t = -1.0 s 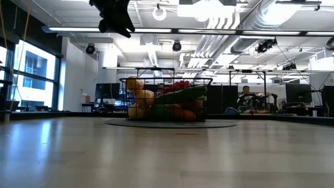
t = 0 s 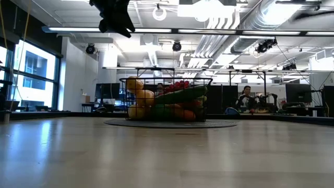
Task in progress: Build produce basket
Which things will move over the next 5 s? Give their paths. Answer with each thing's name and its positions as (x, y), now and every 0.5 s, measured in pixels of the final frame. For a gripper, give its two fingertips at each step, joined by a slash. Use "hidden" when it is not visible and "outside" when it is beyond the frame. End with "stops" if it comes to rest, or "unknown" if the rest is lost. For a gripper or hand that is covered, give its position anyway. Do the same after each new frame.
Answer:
dark green cucumber: hidden (245, 47) (217, 41) (193, 38) (189, 52) (187, 65) (179, 90) stops
robot's left gripper: (131, 37)/(134, 32) (138, 30)/(142, 25) (134, 32)/(138, 29) (136, 31)/(139, 28) (137, 31)/(141, 26) (143, 28)/(147, 21) (148, 22)/(151, 13) (142, 4)/outside (118, 11)/outside (95, 24)/(90, 11) (88, 37)/(81, 25)
robot's right gripper: outside (272, 58)/(278, 62) (207, 42)/(211, 46) (188, 32)/(190, 35) (184, 54)/(186, 55) (185, 71)/(187, 72) (186, 73)/(189, 75) (187, 53)/(192, 58) (193, 21)/(197, 29) outside outside

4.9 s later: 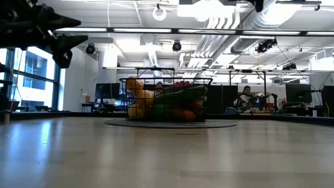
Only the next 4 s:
robot's left gripper: (88, 36)/(82, 23) (85, 25)/(76, 11) stops
robot's right gripper: outside outside/(244, 6) (261, 8)/(258, 21) (262, 43)/(258, 54) stops

